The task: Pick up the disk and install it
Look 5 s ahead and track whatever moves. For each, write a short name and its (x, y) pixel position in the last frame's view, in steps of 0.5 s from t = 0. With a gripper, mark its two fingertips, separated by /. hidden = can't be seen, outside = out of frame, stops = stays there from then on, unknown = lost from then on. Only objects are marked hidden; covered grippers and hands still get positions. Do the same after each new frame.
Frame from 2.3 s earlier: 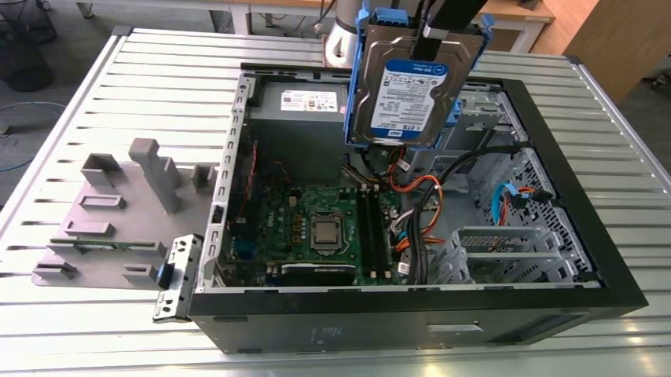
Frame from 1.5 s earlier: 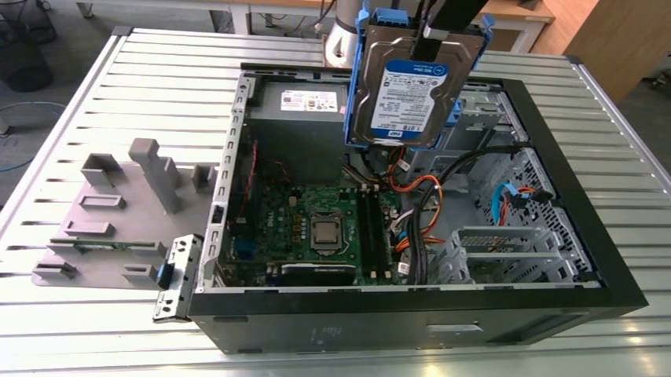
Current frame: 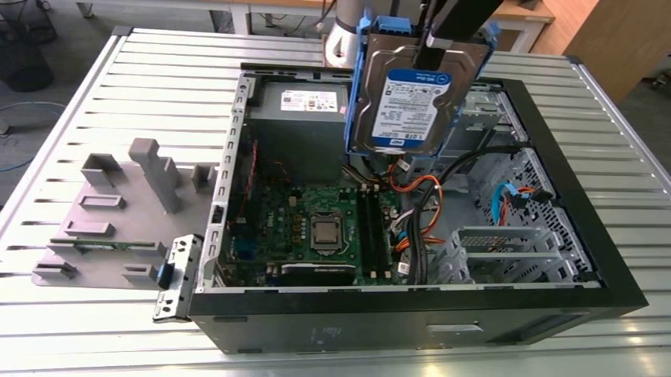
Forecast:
hard disk in blue caddy: (413, 91) (416, 97) (419, 103) (421, 108) (424, 114) (425, 115) (425, 115) (426, 118) (428, 122) (430, 126) (432, 131)
gripper: (422, 52)/(426, 69) (424, 58)/(428, 75) (426, 64)/(430, 82) (429, 70)/(433, 89) (431, 76)/(435, 95) (431, 76)/(435, 96) (431, 76)/(435, 96) (432, 79)/(436, 98) (433, 83)/(438, 103) (435, 87)/(439, 108) (437, 92)/(442, 114)

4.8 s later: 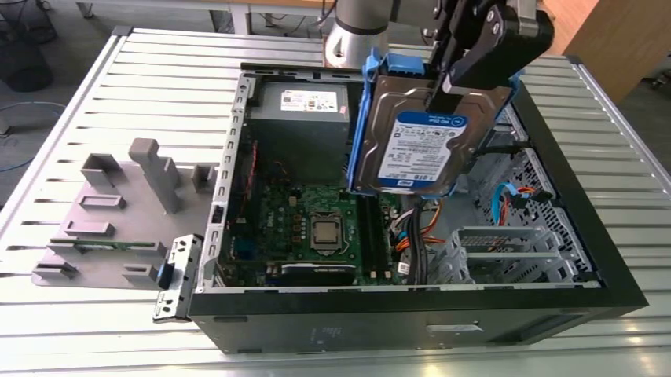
hard disk in blue caddy: (431, 128) (434, 136) (437, 144) (439, 152) (440, 158) (441, 158) (444, 159) (456, 160) (467, 160) stops
gripper: (436, 90)/(441, 111) (438, 97)/(444, 119) (442, 106)/(447, 129) (445, 115)/(450, 139) (446, 120)/(452, 144) (447, 120)/(452, 144) (449, 120)/(455, 144) (464, 120)/(471, 144) (475, 120)/(482, 144) stops

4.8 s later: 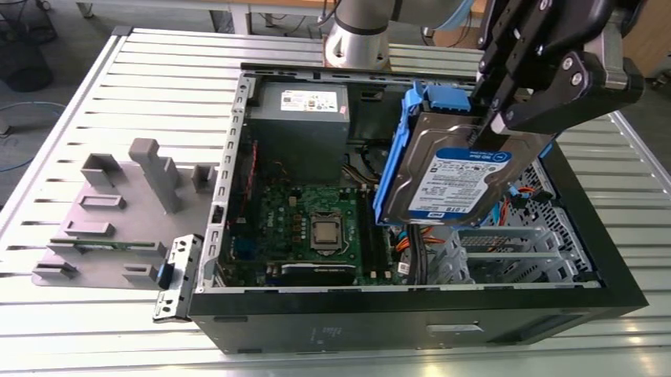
hard disk in blue caddy: (470, 160) (470, 161) (473, 161) (480, 162) (487, 162) (502, 163) (515, 163) (515, 165) (517, 170) (519, 177) (520, 180)
gripper: (476, 121)/(484, 145) (476, 121)/(484, 145) (476, 121)/(484, 145) (479, 121)/(487, 145) (493, 121)/(502, 146) (512, 122)/(521, 146) (524, 122)/(535, 146) (525, 123)/(535, 147) (527, 128)/(538, 153) (530, 135)/(541, 160) (530, 141)/(541, 166)

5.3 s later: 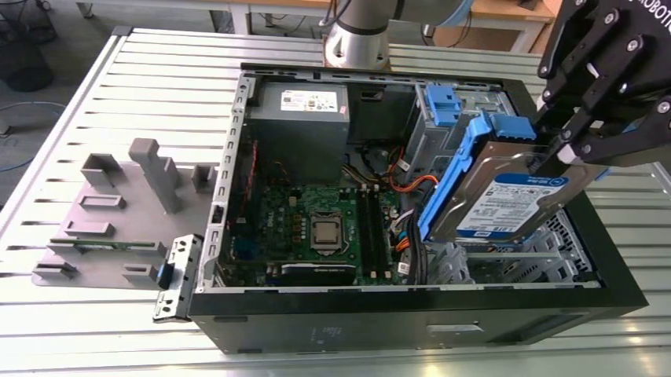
hard disk in blue caddy: (521, 182) (535, 185) (548, 187) (549, 189) (551, 191) (553, 193) (551, 194) stops
gripper: (534, 143)/(545, 168) (551, 145)/(562, 170) (568, 147)/(581, 172) (584, 150)/(597, 174) (587, 152)/(600, 176) (587, 154)/(601, 178) (585, 155)/(600, 180) (584, 155)/(599, 180) (583, 154)/(597, 179) stops

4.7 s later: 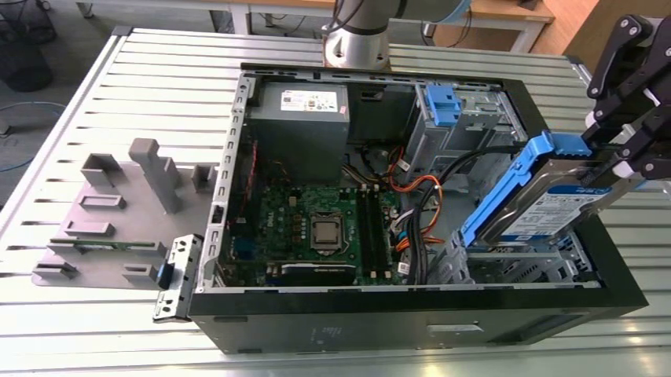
hard disk in blue caddy: (546, 194) (546, 194) (544, 196) (541, 199) (539, 201) (536, 204) (532, 208) (527, 211) (523, 215) (519, 219) (515, 222)
gripper: (580, 154)/(594, 178) (581, 155)/(595, 179) (578, 158)/(592, 182) (578, 158)/(592, 182) (575, 162)/(588, 185) (569, 168)/(582, 191) (563, 174)/(575, 197) (558, 180)/(569, 203) (552, 186)/(563, 208) (547, 191)/(558, 214) (542, 196)/(552, 218)

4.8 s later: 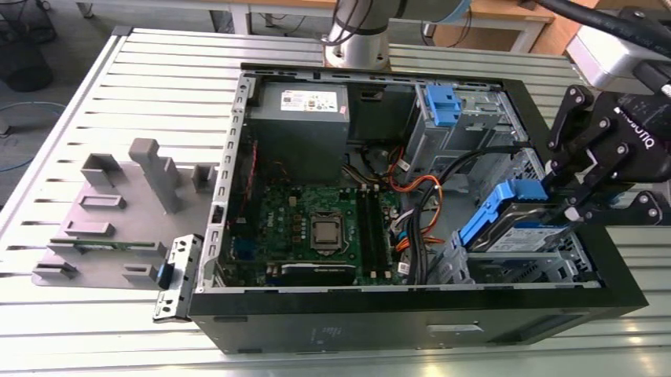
hard disk in blue caddy: (517, 221) (513, 224) (510, 226) (508, 228) (505, 231) (502, 235) (500, 237) (497, 239) (494, 241) (494, 242) (481, 253)
gripper: (544, 194)/(554, 216) (539, 199)/(549, 221) (535, 204)/(544, 226) (533, 206)/(543, 227) (531, 208)/(540, 229) (528, 212)/(537, 233) (523, 216)/(532, 237) (519, 220)/(528, 241) (517, 223)/(525, 244) stops

